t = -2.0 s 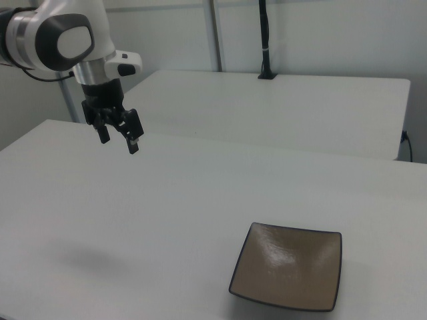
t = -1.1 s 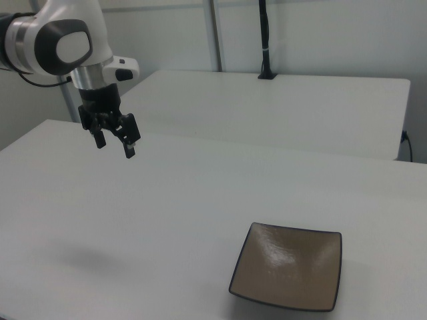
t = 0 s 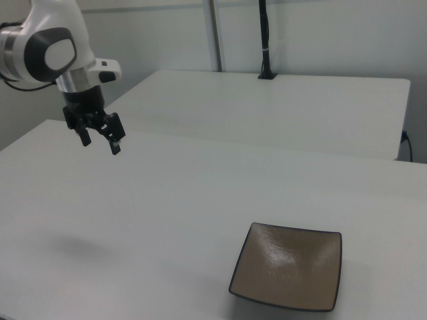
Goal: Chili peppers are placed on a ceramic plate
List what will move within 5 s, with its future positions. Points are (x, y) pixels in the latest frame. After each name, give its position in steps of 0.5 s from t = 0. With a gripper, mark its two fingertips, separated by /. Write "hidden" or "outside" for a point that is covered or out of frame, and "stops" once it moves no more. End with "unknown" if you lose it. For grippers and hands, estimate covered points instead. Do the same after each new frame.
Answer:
gripper: (116, 153)/(89, 146) (68, 151)/(42, 143) (30, 164)/(4, 155) outside outside outside outside outside outside outside outside

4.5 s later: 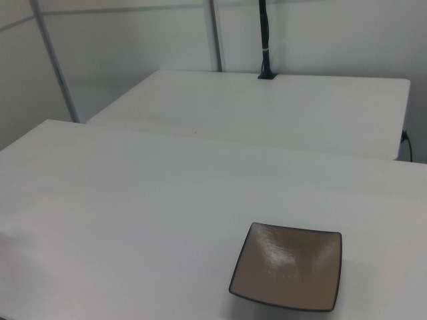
green chili pepper: hidden hidden hidden (62, 174) (112, 171) (161, 178) (202, 194) (235, 217) (268, 240) (282, 253) (280, 259)
gripper: outside outside (25, 182)/(13, 182) (71, 171)/(58, 173) (121, 165)/(108, 168) (172, 172)/(158, 176) (219, 187)/(204, 190) (262, 213)/(245, 216) (292, 233)/(275, 235) (299, 230)/(262, 234) (286, 220)/(248, 219)

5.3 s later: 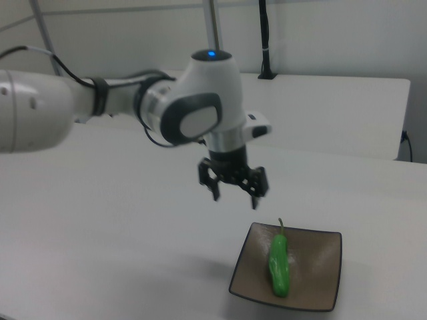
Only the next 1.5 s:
gripper: (256, 208)/(221, 201) (192, 174)/(159, 164) (149, 156)/(121, 147) (135, 156)/(108, 152)

